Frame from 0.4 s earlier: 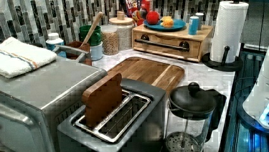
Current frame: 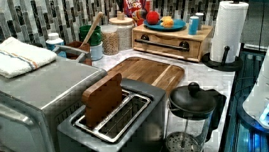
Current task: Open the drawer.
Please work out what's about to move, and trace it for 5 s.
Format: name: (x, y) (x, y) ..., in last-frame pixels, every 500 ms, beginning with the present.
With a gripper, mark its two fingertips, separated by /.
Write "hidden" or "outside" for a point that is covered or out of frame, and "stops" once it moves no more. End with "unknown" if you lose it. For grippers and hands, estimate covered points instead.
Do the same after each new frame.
black robot gripper: (121, 7)/(130, 0) (128, 15)/(138, 8) (135, 23)/(146, 16) (139, 29)/(151, 22) (142, 32)/(153, 25) (145, 36)/(155, 28) (145, 45)/(155, 36) (145, 49)/(155, 41) (147, 52)/(158, 44) (147, 55)/(159, 46) (142, 57)/(154, 48)

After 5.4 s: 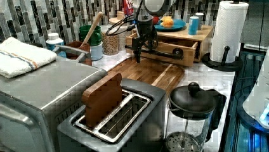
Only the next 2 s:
wooden drawer with black handle: (161, 50) (159, 52) (158, 54) stops
black robot gripper: (138, 63)/(150, 54) (134, 65)/(147, 56) (129, 67)/(144, 58) (125, 69)/(141, 59) (125, 69)/(141, 59)

